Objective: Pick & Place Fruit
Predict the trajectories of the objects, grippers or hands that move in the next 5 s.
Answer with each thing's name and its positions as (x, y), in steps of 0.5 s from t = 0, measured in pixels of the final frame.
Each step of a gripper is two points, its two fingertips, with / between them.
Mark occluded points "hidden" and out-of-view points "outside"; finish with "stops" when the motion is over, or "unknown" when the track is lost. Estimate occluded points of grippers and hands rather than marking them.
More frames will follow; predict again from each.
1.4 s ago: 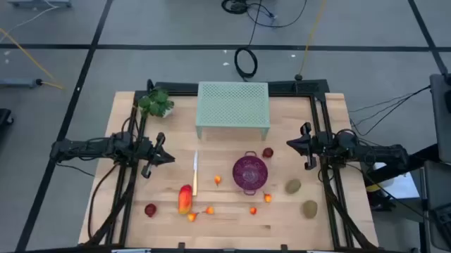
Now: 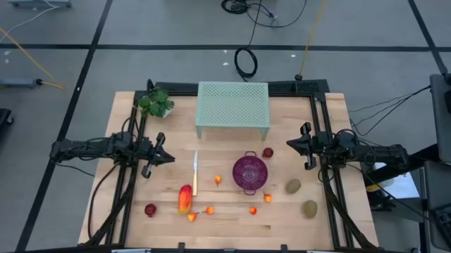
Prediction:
robot's right gripper: (285, 144)/(285, 144) (286, 144)/(286, 143) (293, 129)/(293, 129) (269, 140)/(269, 140) (261, 152)/(261, 152) (262, 160)/(262, 160) (267, 160)/(267, 158) (268, 167)/(270, 160) (267, 168)/(269, 162) (267, 167)/(271, 163) (267, 172)/(272, 169)

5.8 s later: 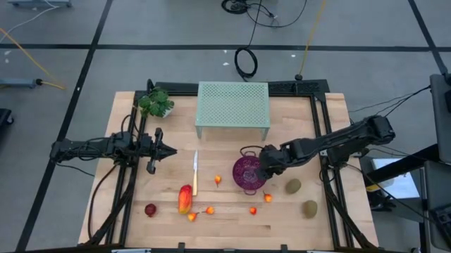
purple colander: (250, 173) (249, 173) (248, 176) (241, 174) (231, 162) (223, 145) (224, 137) (230, 136) (225, 112) stops
robot's left gripper: (177, 151)/(177, 153) (177, 151)/(177, 153) (177, 151)/(177, 153) (172, 146)/(172, 147) (163, 137)/(162, 139) (165, 128)/(164, 130) (189, 128)/(189, 129) (204, 127)/(204, 129) (209, 119)/(210, 121) (206, 114)/(207, 115) (206, 112)/(214, 119)
robot's right gripper: (263, 176)/(269, 173) (262, 174)/(267, 172) (262, 172)/(263, 171) (253, 167)/(253, 167) (242, 151)/(242, 151) (233, 134)/(233, 134) (237, 125)/(237, 125) (241, 125)/(241, 125) (240, 102)/(240, 102) stops

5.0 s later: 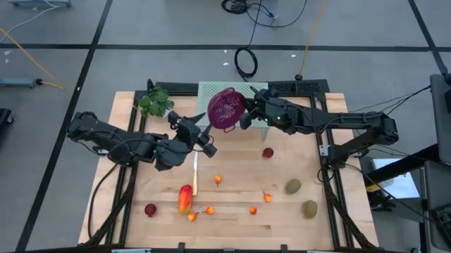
purple colander: (226, 110) (225, 109) (224, 107) (222, 104) (222, 109) (221, 112) (220, 110) (222, 108) (221, 112) (218, 106) (218, 103)
robot's left gripper: (206, 112)/(214, 119) (203, 106)/(215, 116) (204, 103)/(213, 110) (204, 101)/(208, 103) (205, 101)/(205, 101) (206, 102)/(206, 102) (201, 94)/(202, 94) (208, 94)/(208, 94) (210, 101)/(210, 101) (209, 99)/(209, 99) (205, 96)/(205, 96)
robot's right gripper: (242, 99)/(242, 99) (239, 101)/(240, 101) (239, 99)/(239, 99) (239, 99)/(239, 99) (236, 103)/(239, 101) (232, 110)/(238, 104) (233, 122)/(240, 113) (248, 128)/(252, 123) (258, 149)/(258, 148) (267, 163)/(267, 163) (273, 161)/(273, 161)

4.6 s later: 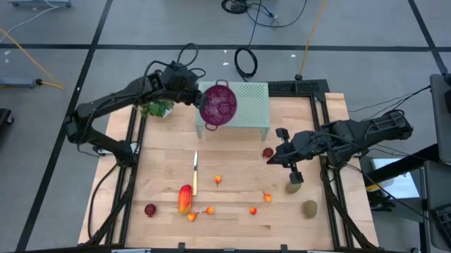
robot's left gripper: (208, 98)/(208, 98) (205, 95)/(205, 95) (209, 93)/(209, 93) (208, 91)/(208, 91) (208, 91)/(208, 91) (209, 92)/(209, 92) (210, 93)/(210, 93) (212, 95)/(212, 95) (211, 93)/(211, 93) (210, 91)/(211, 92) (207, 87)/(209, 89)
robot's right gripper: (267, 163)/(267, 163) (274, 160)/(274, 160) (284, 167)/(284, 167) stops

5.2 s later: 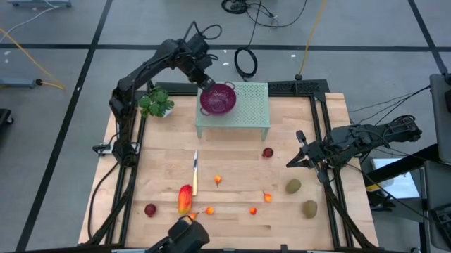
robot's left gripper: (205, 84)/(207, 86) (198, 85)/(201, 88) (190, 117)/(190, 117) (191, 138)/(191, 138) (192, 146)/(192, 146) (185, 155)/(185, 155) (175, 173)/(175, 173) (176, 176)/(179, 177) (175, 193)/(186, 193) (171, 203)/(186, 204) (175, 201)/(191, 202)
robot's right gripper: (287, 166)/(287, 166) (287, 166)/(287, 166) (287, 166)/(287, 166) (287, 166)/(287, 166) (287, 166)/(286, 166) (286, 165)/(286, 165) (283, 158)/(283, 158) (284, 159)/(284, 159) (284, 159)/(284, 159) (287, 158)/(287, 157) (288, 157)/(288, 157)

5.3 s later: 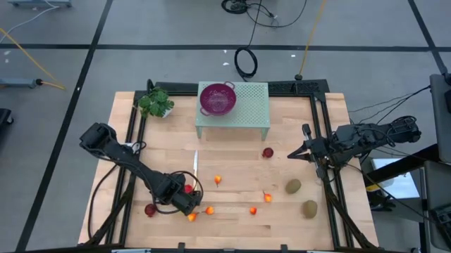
red-yellow mango: (185, 199) (185, 199) (184, 199) (182, 197) (181, 185) (190, 168) (198, 152) (207, 141) (216, 131) (214, 95) (208, 80)
robot's left gripper: (175, 201)/(192, 202) (176, 200)/(192, 203) (177, 203)/(192, 207) (177, 204)/(187, 206) (175, 187)/(185, 187) (195, 159)/(203, 163) (201, 146)/(208, 154) (207, 143)/(214, 151) (222, 131)/(228, 133) (214, 93)/(223, 95) (213, 80)/(222, 84)

